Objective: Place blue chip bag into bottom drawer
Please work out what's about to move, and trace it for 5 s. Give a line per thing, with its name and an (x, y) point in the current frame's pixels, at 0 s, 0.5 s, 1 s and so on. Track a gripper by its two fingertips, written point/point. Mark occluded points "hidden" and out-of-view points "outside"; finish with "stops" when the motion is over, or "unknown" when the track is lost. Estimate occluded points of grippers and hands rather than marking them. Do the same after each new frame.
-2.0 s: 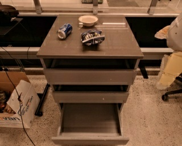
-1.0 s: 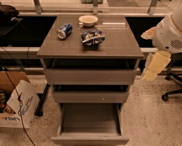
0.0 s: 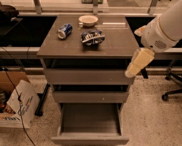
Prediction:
blue chip bag: (92, 38) (92, 38) (92, 38) (92, 38) (92, 38) (92, 38) (92, 38) (91, 37) (94, 35) (96, 37) (96, 36)
robot gripper with yellow fingers: (128, 75)/(135, 33) (116, 66)/(126, 27) (108, 59)/(121, 24) (105, 59)/(118, 25) (96, 58)/(110, 26) (89, 54)/(103, 26) (85, 50)/(98, 27) (86, 45)/(95, 31) (90, 41)/(96, 34) (96, 37)/(98, 34) (98, 34)/(100, 31)

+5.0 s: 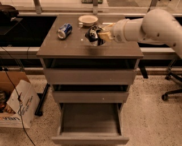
blue chip bag: (96, 36) (96, 39) (97, 51) (99, 74) (99, 86) (99, 92) (99, 98) (101, 103) (104, 108) (102, 110) (101, 113)
robot gripper with yellow fingers: (98, 34)/(100, 31) (101, 37)/(103, 33) (103, 49)/(104, 44) (103, 71)/(104, 67) (102, 83)/(104, 79) (102, 89)/(104, 85) (101, 95)/(103, 92) (104, 101)/(106, 98) (107, 107)/(108, 104) (105, 108)/(107, 106) (104, 111)/(105, 109)

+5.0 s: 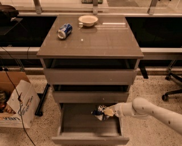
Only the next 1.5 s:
blue chip bag: (101, 113) (100, 117) (100, 121) (98, 127)
robot gripper with yellow fingers: (104, 111)/(105, 109) (102, 115)/(104, 113) (101, 120)/(103, 118) (99, 123)/(101, 121)

